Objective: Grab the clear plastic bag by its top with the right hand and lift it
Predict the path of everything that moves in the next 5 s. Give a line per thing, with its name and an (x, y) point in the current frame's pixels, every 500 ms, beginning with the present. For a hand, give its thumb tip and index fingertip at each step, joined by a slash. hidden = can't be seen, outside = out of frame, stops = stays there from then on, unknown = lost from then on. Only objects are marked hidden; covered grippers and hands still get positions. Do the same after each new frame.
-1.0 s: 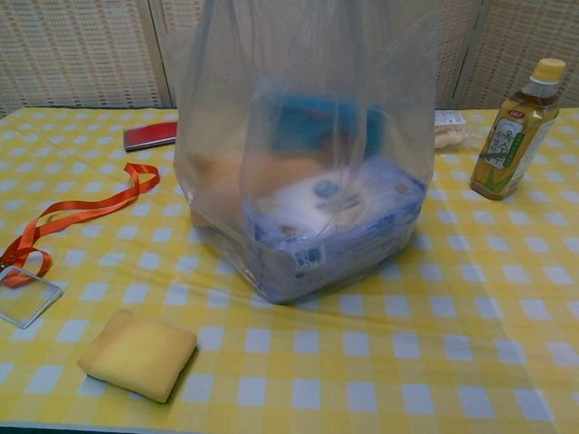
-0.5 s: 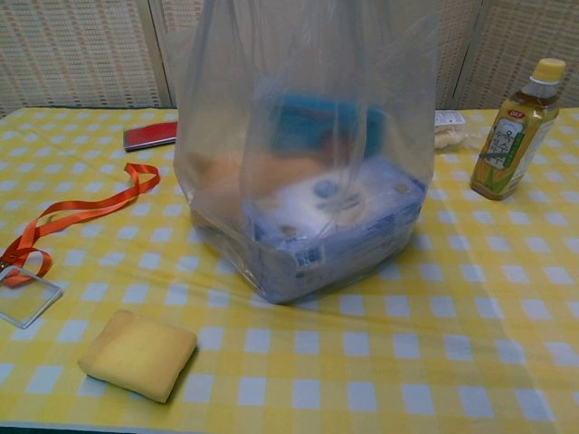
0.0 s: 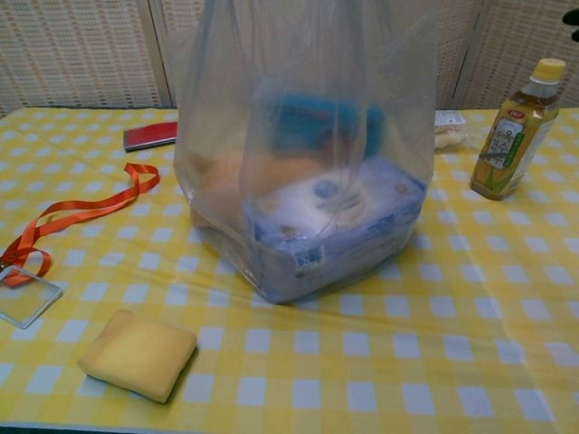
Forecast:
clear plastic bag with groceries: (305, 145) (305, 145) (305, 145) (305, 145) (305, 148) (305, 150) (301, 151) (293, 152) (287, 152) (277, 150) (269, 147)
right robot hand: (577, 72)/(565, 16) (533, 66)/(445, 6) (425, 51)/(365, 12) (352, 50)/(313, 1) (303, 40)/(282, 0) (284, 59)/(270, 0) (250, 66)/(243, 0) (196, 62)/(192, 0) (174, 65)/(176, 0) (134, 23)/(154, 0) (112, 3)/(140, 0)

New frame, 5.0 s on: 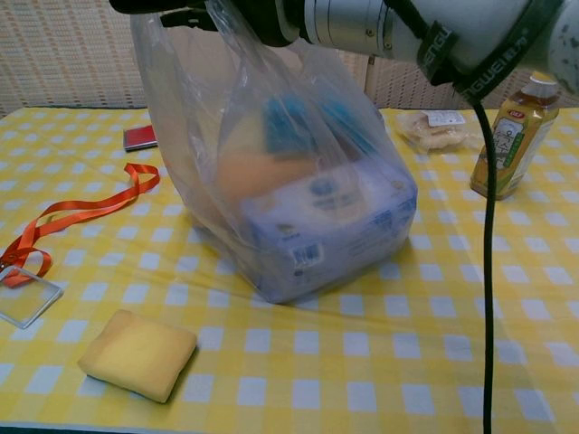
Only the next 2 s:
clear plastic bag with groceries: (269, 147) (260, 144) (254, 142) (255, 140) (277, 139)
right robot hand: (112, 3)/(140, 0) (106, 0)/(136, 0) (108, 0)/(136, 0) (134, 0)/(161, 0) outside

